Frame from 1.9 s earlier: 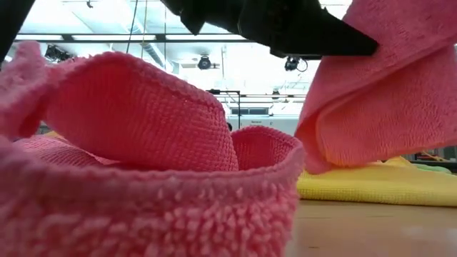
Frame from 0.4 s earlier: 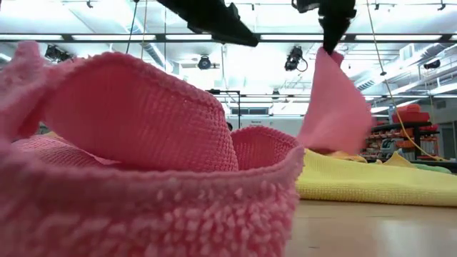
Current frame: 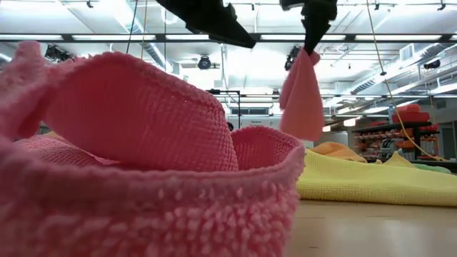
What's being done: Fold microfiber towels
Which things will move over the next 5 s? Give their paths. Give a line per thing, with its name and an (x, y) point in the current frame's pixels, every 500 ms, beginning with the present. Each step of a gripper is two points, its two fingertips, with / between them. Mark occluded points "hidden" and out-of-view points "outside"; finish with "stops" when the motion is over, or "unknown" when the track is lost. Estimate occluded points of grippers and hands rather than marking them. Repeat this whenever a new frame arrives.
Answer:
pink microfiber towel: (302, 101) (336, 117) (386, 121) (395, 146) (391, 158) (392, 158) (395, 154) (401, 150) (408, 149) (413, 154) (418, 159)
robot's left gripper: (255, 44)/(250, 39) (236, 59)/(231, 55) (235, 58)/(230, 54) (229, 59)/(223, 55) (228, 57)/(222, 53) (225, 60)/(219, 56) (222, 63)/(215, 59) (221, 63)/(215, 59) (222, 62)/(216, 59) (224, 59)/(217, 55) (230, 48)/(222, 43)
robot's right gripper: (307, 58)/(307, 58) (366, 78)/(365, 78) (423, 71)/(422, 72) outside/(442, 84) (367, 92)/(361, 100) (359, 129)/(359, 144) (374, 113)/(367, 135) (399, 117)/(392, 134) (441, 91)/(440, 93) outside outside

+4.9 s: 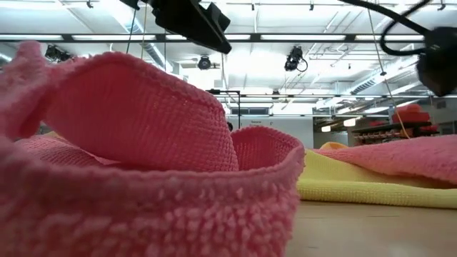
pink microfiber towel: (418, 158) (419, 160) (421, 161) (421, 161) (420, 164) (418, 169) (418, 171) (418, 171) (418, 171) (423, 166) (427, 168)
yellow microfiber towel: (350, 183) (350, 183) (350, 183) (350, 183) (350, 183) (351, 184) (351, 186) (351, 186) (351, 186) (357, 191) (360, 194)
robot's left gripper: (229, 49)/(221, 44) (239, 38)/(232, 32) (268, 5)/outside (268, 0)/outside outside outside outside outside stops

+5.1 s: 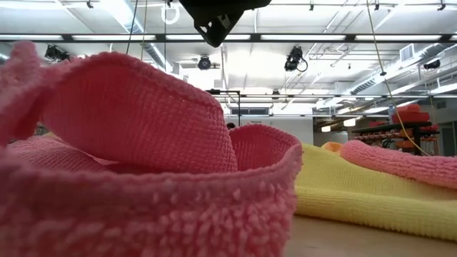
pink microfiber towel: (427, 168) (424, 158) (415, 154) (410, 159) (410, 159) (410, 159) (410, 159) (410, 159) (410, 159) (408, 154) (403, 141)
robot's left gripper: outside (265, 1)/outside (256, 14)/outside (255, 15)/outside (264, 6)/outside (306, 69)/(310, 63) (356, 109)/(356, 127) (375, 114)/(352, 155) (376, 128)/(354, 162) (371, 138)/(362, 153) (344, 123)/(343, 123)
robot's right gripper: outside (453, 120)/(452, 120) (401, 153)/(398, 152) (396, 124)/(375, 120) (438, 106)/(410, 113) outside/(437, 112) outside outside/(447, 88) outside/(441, 76) outside/(439, 76) outside/(456, 80)

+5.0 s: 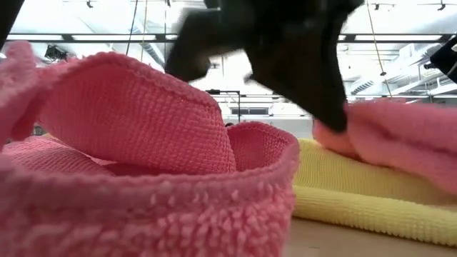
pink microfiber towel: (403, 141) (391, 144) (378, 170) (377, 171) (368, 183) (361, 184) (363, 185) (382, 145) (386, 163) (387, 142) (386, 143)
robot's left gripper: (344, 123)/(343, 123) (310, 126)/(309, 126) (271, 154)/(270, 154) (267, 154)/(262, 157) (253, 178)/(248, 181) (261, 170)/(249, 185) (244, 128)/(214, 145) outside (398, 88)/outside (430, 85)/outside (355, 172)/(401, 195)
robot's right gripper: outside/(456, 80) outside outside outside outside outside outside outside outside outside outside

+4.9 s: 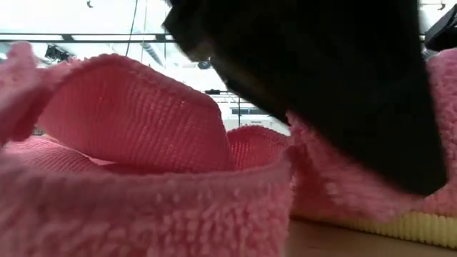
pink microfiber towel: (386, 144) (387, 140) (375, 157) (373, 155) (380, 147) (379, 151) (381, 161) (379, 161) (372, 166) (368, 168) (368, 167)
robot's left gripper: (356, 159)/(421, 181) (365, 151)/(374, 153) (308, 180)/(313, 180) (291, 158)/(295, 163) (291, 138)/(294, 141) (297, 129)/(302, 134) (304, 149)/(309, 155) (283, 142)/(287, 143) (273, 142)/(277, 143) (344, 43)/(351, 29) (373, 71)/(376, 68)
robot's right gripper: outside outside outside outside outside outside outside/(447, 113) (445, 63)/(402, 82) (423, 134)/(381, 133) (416, 178)/(378, 170) (406, 158)/(372, 155)

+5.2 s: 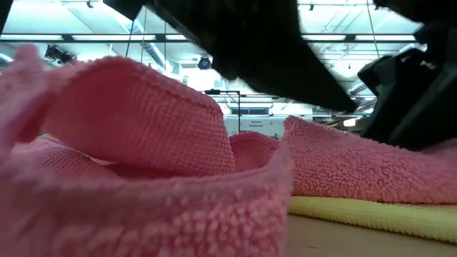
pink microfiber towel: (368, 166) (378, 153) (378, 157) (378, 158) (376, 155) (371, 141) (371, 148) (357, 133) (332, 113) (203, 66) (64, 37)
robot's left gripper: (346, 113)/(349, 111) (281, 169)/(283, 170) (285, 167)/(286, 167) (284, 168)/(286, 168) (284, 168)/(286, 168) (323, 71)/(331, 60) (319, 141)/(358, 137) (311, 150)/(336, 155) (321, 150)/(325, 146) (146, 42)/(140, 32) (1, 15)/outside
robot's right gripper: (391, 148)/(362, 145) (394, 89)/(360, 93) outside/(367, 90) (395, 186)/(330, 129) (378, 194)/(335, 153) (369, 144)/(359, 139) (359, 150)/(351, 146) (343, 123)/(337, 120) (368, 121)/(350, 118) (382, 19)/(348, 34) (353, 80)/(330, 79)

